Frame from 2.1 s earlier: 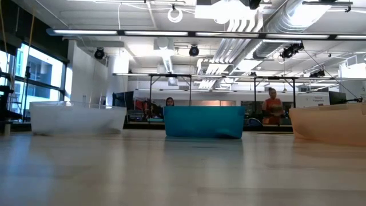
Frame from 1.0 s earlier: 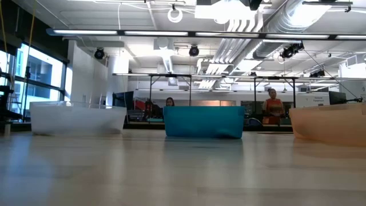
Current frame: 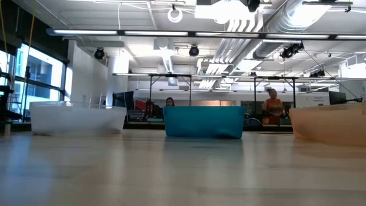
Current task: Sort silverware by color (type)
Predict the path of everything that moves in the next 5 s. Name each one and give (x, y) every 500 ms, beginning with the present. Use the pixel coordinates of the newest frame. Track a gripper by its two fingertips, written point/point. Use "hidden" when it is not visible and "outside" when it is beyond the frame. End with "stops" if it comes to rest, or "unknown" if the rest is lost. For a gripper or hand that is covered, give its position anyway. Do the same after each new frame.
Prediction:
metal fork: hidden (177, 6) (190, 10) (191, 8) (191, 4) (197, 4) (217, 6) (255, 11) (261, 10) (285, 36) (314, 64)
robot's right gripper: outside outside outside/(188, 10) outside outside outside outside (243, 5)/(243, 5) (252, 3)/(252, 3) (253, 15)/(253, 15) (319, 73)/(320, 73)

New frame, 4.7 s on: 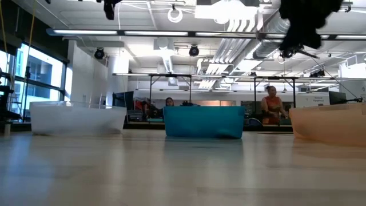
metal fork: (301, 51) (323, 72) (336, 85) hidden hidden hidden hidden hidden hidden hidden hidden
robot's right gripper: (278, 49)/(278, 49) (324, 74)/(324, 74) (335, 104)/(335, 104) (344, 121)/(344, 121) (353, 137)/(353, 137) (352, 138)/(355, 138) (345, 130)/(351, 131) (345, 129)/(354, 131) (337, 110)/(345, 113) (257, 44)/(261, 51) outside

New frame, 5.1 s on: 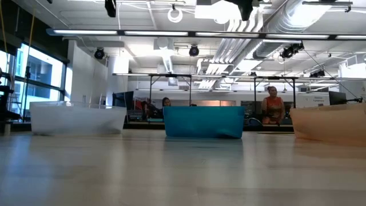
robot's right gripper: outside outside outside outside outside outside/(214, 0) outside/(214, 4) (241, 46)/(250, 52) (281, 96)/(292, 98) (291, 107)/(304, 107) (289, 114)/(301, 115)

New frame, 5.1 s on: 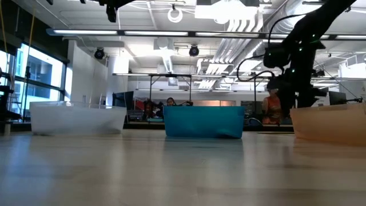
gold spoon: (281, 133) (281, 133) (281, 133) (288, 133) (285, 128) (267, 100) (249, 72) (234, 43) (225, 17) (208, 2) (203, 1)
robot's right gripper: (285, 117)/(297, 118) (287, 136)/(300, 136) (293, 138)/(296, 138) (294, 138)/(295, 138) (292, 134)/(292, 134) (282, 111)/(282, 111) (255, 79)/(255, 79) (229, 35)/(229, 35) (222, 14)/(222, 14) outside outside

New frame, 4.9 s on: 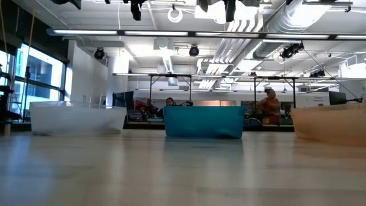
gold spoon: (202, 1) (203, 1) (269, 34) (323, 57) (348, 72) (348, 86) hidden hidden hidden hidden hidden
robot's right gripper: outside outside (247, 36)/(247, 36) (315, 60)/(315, 60) (338, 66)/(338, 66) (342, 89)/(342, 89) (344, 97)/(344, 97) (349, 110)/(349, 110) (351, 127)/(351, 127) (357, 135)/(357, 135) (354, 135)/(356, 136)

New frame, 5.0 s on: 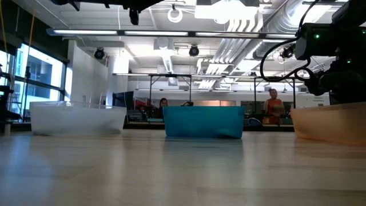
robot's right gripper: (354, 135)/(356, 136) (345, 127)/(351, 129) (339, 124)/(348, 126) (301, 89)/(311, 95) outside/(245, 2) outside outside outside outside stops

